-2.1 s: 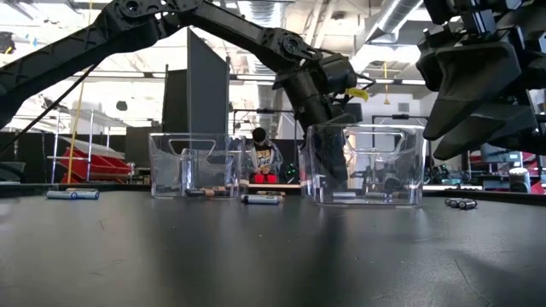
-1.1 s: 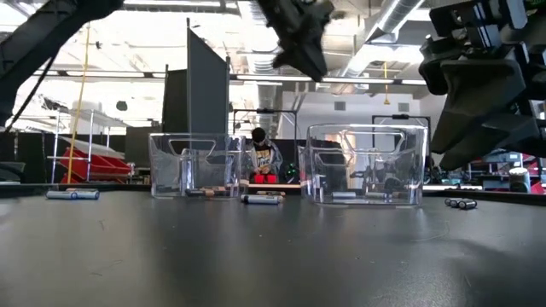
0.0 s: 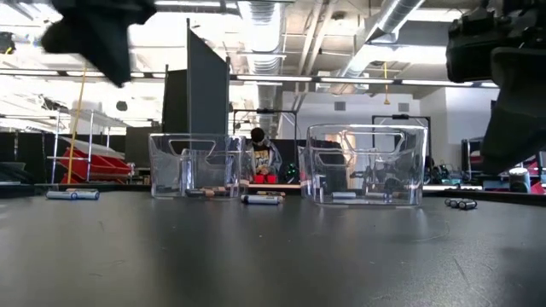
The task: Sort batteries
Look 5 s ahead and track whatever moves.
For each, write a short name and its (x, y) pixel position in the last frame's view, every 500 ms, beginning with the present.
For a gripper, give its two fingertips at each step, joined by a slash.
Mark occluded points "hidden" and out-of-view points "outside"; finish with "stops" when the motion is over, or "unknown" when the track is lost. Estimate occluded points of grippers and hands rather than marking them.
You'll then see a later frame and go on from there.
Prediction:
grey-blue battery: hidden hidden hidden hidden hidden hidden hidden hidden (17, 183) (137, 138) (269, 78)
left gripper: (130, 80)/(119, 87) outside outside outside outside outside outside outside (4, 181)/(0, 184) (142, 136)/(134, 142) (277, 75)/(269, 82)
right gripper: (483, 157)/(486, 171) (464, 157)/(469, 172) (445, 158)/(452, 173) (430, 158)/(437, 174) (429, 157)/(437, 173) (429, 157)/(437, 173) (429, 157)/(437, 173) (426, 153)/(433, 170) (423, 149)/(429, 166) (421, 146)/(427, 164) (426, 144)/(433, 163)

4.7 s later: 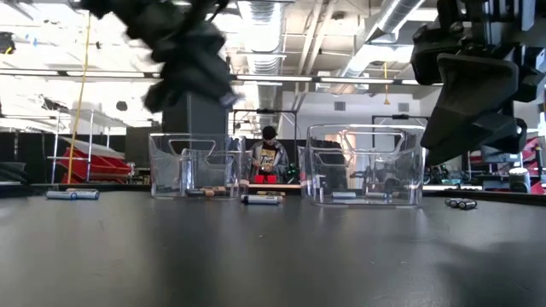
grey-blue battery: (224, 101) (299, 62) (337, 130) (342, 183) (348, 196) (356, 197) (360, 198) stops
left gripper: (232, 97)/(224, 104) (306, 60)/(299, 67) (346, 129)/(339, 133) (347, 161)/(337, 163) (349, 163)/(337, 165) (338, 100)/(328, 108) (299, 58)/(289, 68) (218, 69)/(210, 82) (185, 76)/(180, 87) (161, 63)/(155, 69) (155, 65)/(151, 73)
right gripper: (422, 146)/(428, 164) (429, 143)/(436, 162) (414, 147)/(424, 164) (404, 148)/(415, 164) (403, 146)/(415, 160) (514, 135)/(521, 143) outside (520, 144)/(528, 150) (463, 133)/(472, 137) (444, 108)/(455, 109) (428, 125)/(440, 126)

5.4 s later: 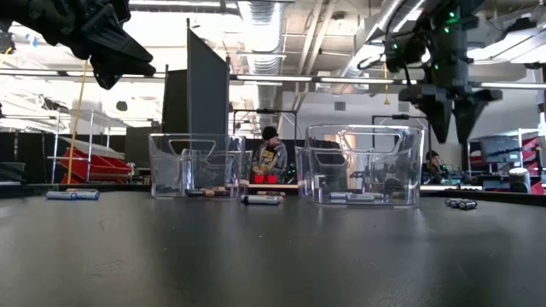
grey-blue battery: (453, 202) (453, 202) (453, 202) (453, 202) (453, 202) (452, 202) (451, 202) (449, 202) (441, 201) (429, 200) (423, 200)
grey-blue battery: (459, 204) (459, 204) (459, 204) (459, 204) (459, 204) (459, 204) (458, 204) (459, 204) (466, 205) (478, 206) (473, 206)
dark battery: (467, 205) (467, 205) (467, 205) (467, 205) (467, 205) (467, 205) (467, 205) (470, 205) (485, 206) (495, 206) (497, 206)
grey-blue battery: (465, 203) (465, 203) (465, 203) (465, 203) (465, 203) (465, 203) (465, 203) (469, 203) (488, 204) stops
right gripper: (443, 143)/(462, 144) (454, 172)/(477, 173) (457, 181)/(481, 183) (457, 186)/(482, 188) (457, 191)/(483, 193) (458, 193)/(484, 197) (458, 195)/(484, 200) (460, 198)/(486, 203) (468, 202)/(497, 205) (479, 203)/(497, 206) (491, 203)/(487, 211)

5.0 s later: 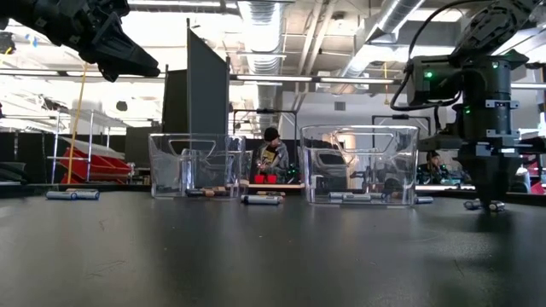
grey-blue battery: (490, 204) (496, 185) (417, 141) (339, 97) (337, 147) (336, 189) (336, 195) stops
right gripper: (491, 203)/(487, 211) (495, 182)/(487, 185) (418, 139)/(411, 142) (341, 96)/(335, 98) (341, 144)/(336, 147) (341, 185)/(337, 188) (340, 189)/(335, 193) (339, 186)/(334, 190) (338, 181)/(331, 186) (337, 177)/(329, 182) (336, 173)/(328, 178)

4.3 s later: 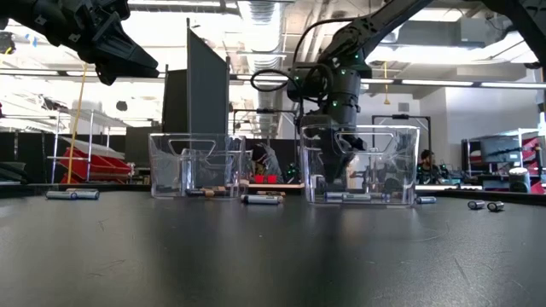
right gripper: (337, 179)/(329, 184) (336, 175)/(328, 180) (335, 171)/(327, 176) (376, 149)/(374, 154) (427, 122)/(432, 127) (453, 134)/(455, 139) (461, 172)/(455, 177) (453, 179)/(448, 183) (461, 184)/(456, 189) (456, 192)/(454, 195) (436, 194)/(438, 197)

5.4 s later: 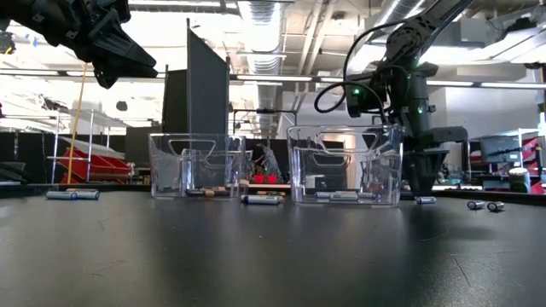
grey-blue battery: (426, 200) (429, 200) (427, 200) (430, 190) (436, 169) (379, 113) (353, 116) (341, 149) (330, 182) (329, 191) (329, 194)
right gripper: (419, 196)/(425, 199) (421, 200)/(428, 206) (422, 200)/(426, 206) (425, 190)/(428, 194) (433, 166)/(436, 170) (377, 111)/(375, 115) (351, 114)/(348, 118) (341, 147)/(337, 151) (330, 181)/(326, 184) (330, 183)/(325, 188) (336, 170)/(330, 175)

